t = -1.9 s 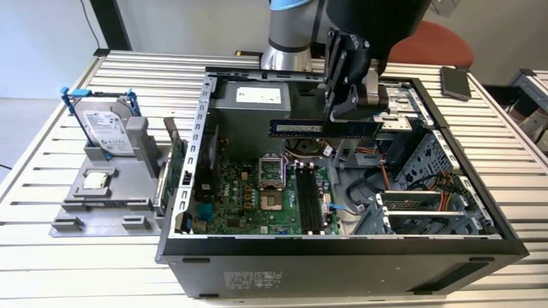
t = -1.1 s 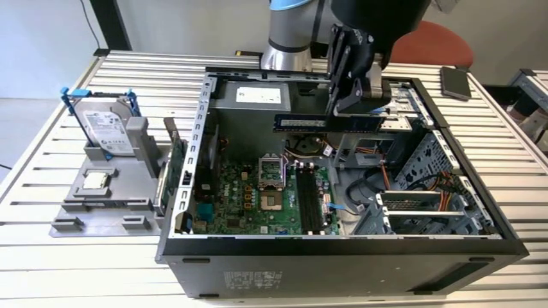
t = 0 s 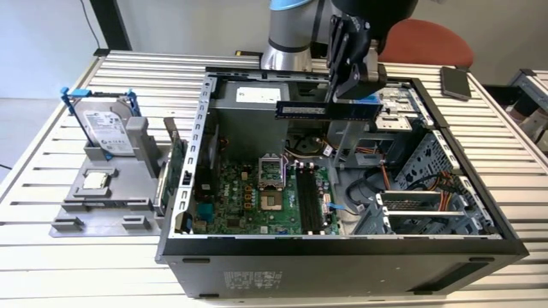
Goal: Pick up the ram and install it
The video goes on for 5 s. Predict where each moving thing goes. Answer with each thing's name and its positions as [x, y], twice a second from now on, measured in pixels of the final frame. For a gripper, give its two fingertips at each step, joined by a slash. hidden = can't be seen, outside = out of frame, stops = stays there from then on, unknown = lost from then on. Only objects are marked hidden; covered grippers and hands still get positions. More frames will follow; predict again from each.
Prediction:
blue RAM stick: [329, 111] [329, 107] [330, 103] [332, 100] [334, 97] [336, 94] [337, 94] stops
gripper: [332, 110]/[332, 110] [332, 106]/[332, 106] [334, 102]/[334, 102] [335, 99]/[335, 99] [336, 95]/[336, 95] [339, 93]/[339, 93] [342, 92]/[342, 92] stops

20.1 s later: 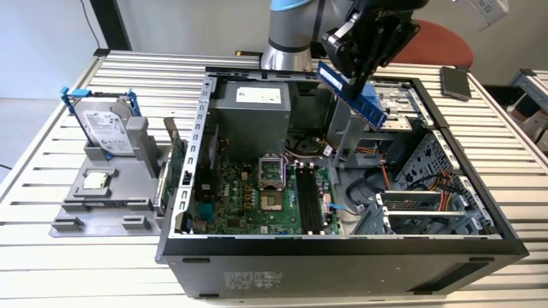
blue RAM stick: [349, 93] [350, 94] [350, 94] [350, 94] [351, 94] [351, 94] [351, 96] [353, 98] [356, 102] [357, 104] [357, 106]
gripper: [349, 95]/[349, 95] [350, 95]/[350, 95] [350, 95]/[350, 95] [350, 95]/[350, 95] [351, 96]/[351, 96] [351, 97]/[351, 97] [351, 99]/[351, 99] [354, 103]/[354, 103] [357, 107]/[357, 107] stops

